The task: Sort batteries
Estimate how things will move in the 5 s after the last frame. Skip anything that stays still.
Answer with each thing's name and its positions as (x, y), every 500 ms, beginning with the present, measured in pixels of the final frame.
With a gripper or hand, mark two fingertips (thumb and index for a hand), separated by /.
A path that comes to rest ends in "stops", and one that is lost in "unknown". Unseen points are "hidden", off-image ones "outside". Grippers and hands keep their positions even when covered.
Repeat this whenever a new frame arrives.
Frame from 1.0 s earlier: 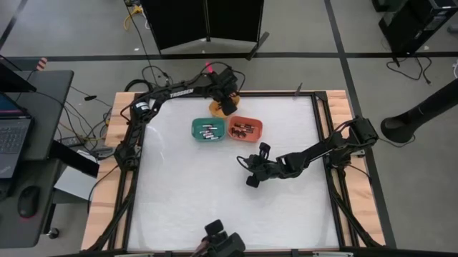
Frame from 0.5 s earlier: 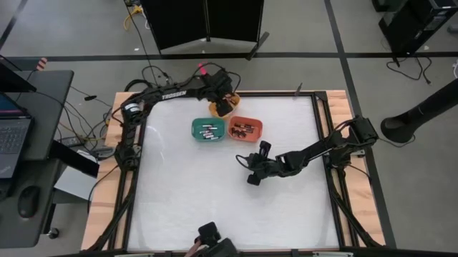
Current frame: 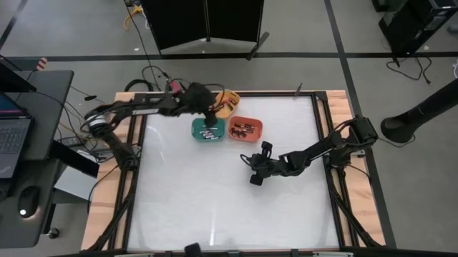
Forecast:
robot's left gripper: (216, 102)/(219, 109) (207, 118)/(210, 128) (195, 127)/(197, 137) (194, 131)/(195, 141) (193, 132)/(194, 141) (185, 132)/(186, 140) (176, 129)/(179, 136) stops
robot's right gripper: (247, 159)/(247, 159) (244, 161)/(244, 161) (247, 152)/(247, 152) (264, 144)/(264, 144) (272, 142)/(272, 142) (272, 142)/(272, 142) (272, 142)/(272, 142) (272, 141)/(272, 141) (281, 134)/(281, 134) (286, 137)/(286, 137) (285, 131)/(285, 131)

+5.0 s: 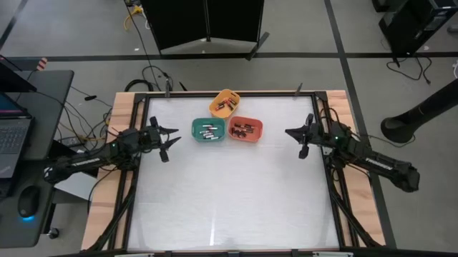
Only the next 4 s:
human hand: outside outside outside (30, 256)/(20, 247) (35, 236)/(18, 223) (40, 217)/(22, 202) (40, 209)/(24, 193) (39, 208)/(25, 192) (37, 207)/(25, 191)

